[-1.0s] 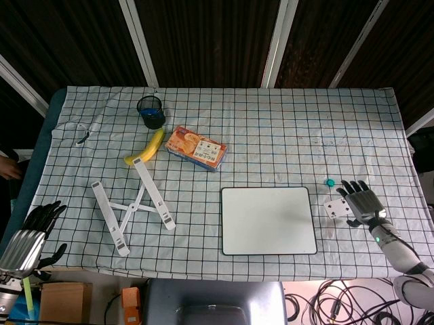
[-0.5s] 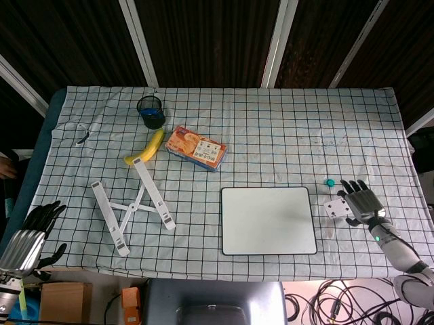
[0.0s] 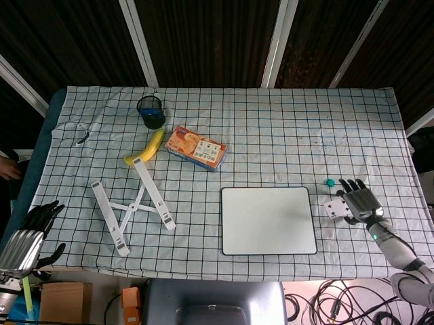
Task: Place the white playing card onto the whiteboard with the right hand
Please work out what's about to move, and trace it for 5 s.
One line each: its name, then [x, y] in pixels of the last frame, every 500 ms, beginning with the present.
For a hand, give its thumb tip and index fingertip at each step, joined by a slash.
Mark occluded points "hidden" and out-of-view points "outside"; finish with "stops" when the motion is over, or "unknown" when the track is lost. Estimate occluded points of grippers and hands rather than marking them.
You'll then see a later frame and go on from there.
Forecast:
white playing card: [338, 208] [338, 208] [340, 209] [334, 207] [300, 205] [275, 218] stops
right robot hand: [345, 218]/[338, 194] [343, 219]/[336, 196] [347, 218]/[340, 197] [340, 214]/[336, 198] [306, 210]/[302, 197] [285, 224]/[276, 206] [297, 223]/[284, 198] [324, 202]/[317, 178] [337, 194]/[334, 177] [330, 191]/[328, 177] [331, 190]/[329, 178]

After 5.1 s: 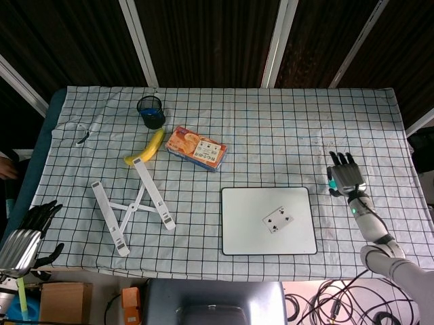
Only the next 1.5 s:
round teal magnet: [333, 183] [297, 200] [280, 216] [278, 217]
right robot hand: [331, 190]/[330, 179] [296, 207]/[293, 195] [280, 223]/[275, 211] [287, 222]/[276, 199]

